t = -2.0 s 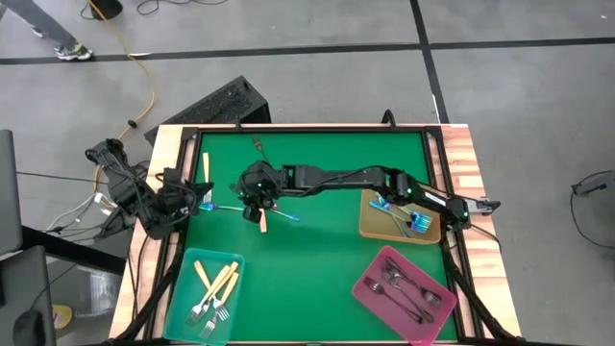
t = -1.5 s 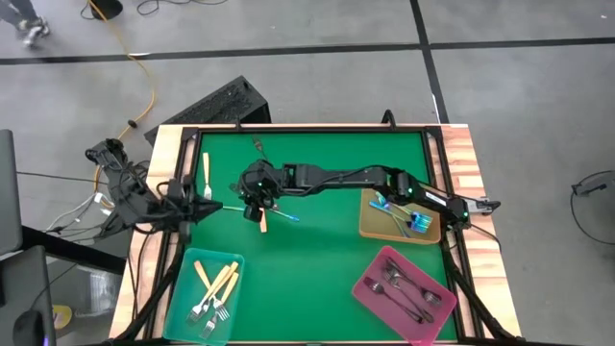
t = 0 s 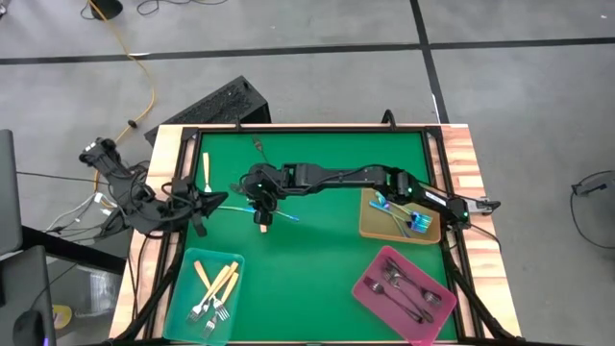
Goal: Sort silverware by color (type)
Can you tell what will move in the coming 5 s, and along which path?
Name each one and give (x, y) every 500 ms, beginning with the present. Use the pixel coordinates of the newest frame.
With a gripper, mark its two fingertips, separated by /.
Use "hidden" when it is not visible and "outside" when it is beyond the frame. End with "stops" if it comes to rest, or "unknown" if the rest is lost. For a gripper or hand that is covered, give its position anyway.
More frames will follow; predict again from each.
robot's left gripper: (228, 194)/(228, 194) (229, 192)/(229, 192) (212, 191)/(212, 192) (210, 202)/(209, 203) (197, 191)/(197, 192) (206, 182)/(206, 183) stops
robot's right gripper: (249, 204)/(250, 195) (254, 202)/(255, 194) (266, 190)/(267, 181) (257, 178)/(259, 170) (255, 203)/(256, 195) (249, 209)/(250, 200) (231, 215)/(231, 203) (232, 211)/(233, 198) (237, 214)/(238, 202) (243, 211)/(244, 205) (245, 208)/(245, 208)

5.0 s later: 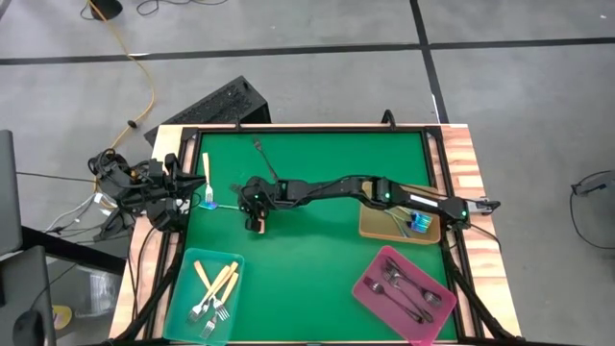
large iridescent fork: (228, 208) (235, 205) (235, 205) (237, 204) (240, 201) (238, 200) (240, 202) (242, 193) (253, 172) (290, 145) (335, 145)
wooden-handled fork: (264, 207) (271, 210) (271, 210) (271, 209) (272, 209) (272, 209) (274, 210) (284, 214) stops
small iridescent fork: (277, 205) (286, 212) (286, 212) (286, 212) (285, 211) (286, 212) (291, 214) (300, 218) stops
robot's right gripper: (245, 208)/(245, 208) (244, 200)/(244, 200) (238, 205)/(239, 196) (237, 210)/(239, 198) (242, 207)/(245, 197) (248, 206)/(248, 205) (245, 205)/(246, 204) (238, 195)/(238, 194) (253, 175)/(253, 174) (291, 142)/(291, 141) (337, 144)/(338, 143)

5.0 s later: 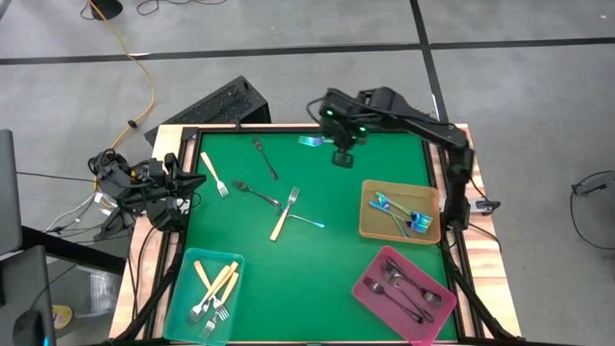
large iridescent fork: (332, 143) (380, 175) (395, 199) (397, 208) (398, 209) stops
robot's right gripper: (334, 143)/(335, 141) (383, 176)/(383, 175) (400, 201)/(401, 199) (398, 209)/(399, 208) (398, 213)/(399, 212) (399, 216)/(401, 215) (398, 218)/(402, 214) (393, 216)/(397, 210) (376, 206)/(380, 199) (345, 191)/(349, 184) (305, 191)/(308, 184)

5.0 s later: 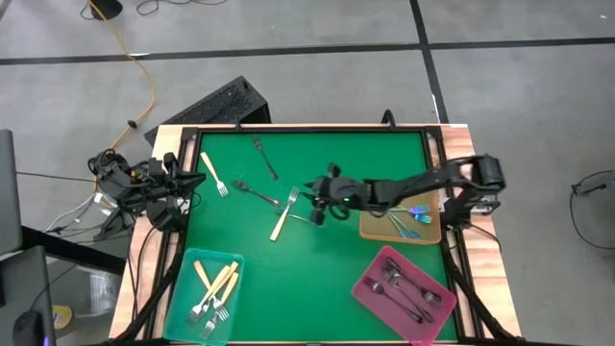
robot's right gripper: (302, 192)/(305, 184) (260, 197)/(262, 189) (249, 195)/(251, 188) (254, 191)/(257, 185) (251, 190)/(254, 184) (252, 191)/(255, 185) (255, 194)/(257, 188) (251, 195)/(254, 188) (247, 195)/(250, 188) (250, 196)/(252, 189) (252, 198)/(254, 191)

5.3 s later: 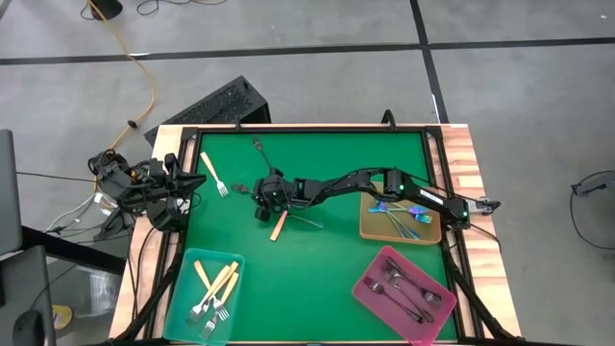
large dark metal fork: (257, 196) (257, 195) (254, 187) (252, 173) (270, 154) (311, 137) (365, 146) (393, 184) (399, 223) (406, 260) (408, 279)
robot's right gripper: (254, 197)/(256, 192) (256, 195)/(256, 194) (250, 188)/(251, 187) (248, 174)/(249, 173) (262, 157)/(262, 156) (305, 139)/(305, 137) (367, 139)/(368, 138) (389, 184)/(390, 183) (395, 223)/(396, 222) (407, 254)/(408, 253) (407, 284)/(408, 283)

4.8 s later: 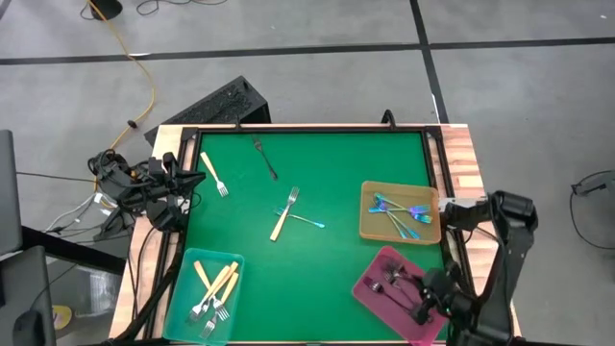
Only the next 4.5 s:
robot's right gripper: (410, 275)/(411, 274) (403, 292)/(404, 291) (399, 292)/(400, 291) (400, 294)/(402, 292) (401, 294)/(404, 291) (397, 279)/(399, 276) (363, 241)/(365, 238) (309, 217)/(314, 206) (274, 204)/(278, 192) (277, 204)/(280, 192)

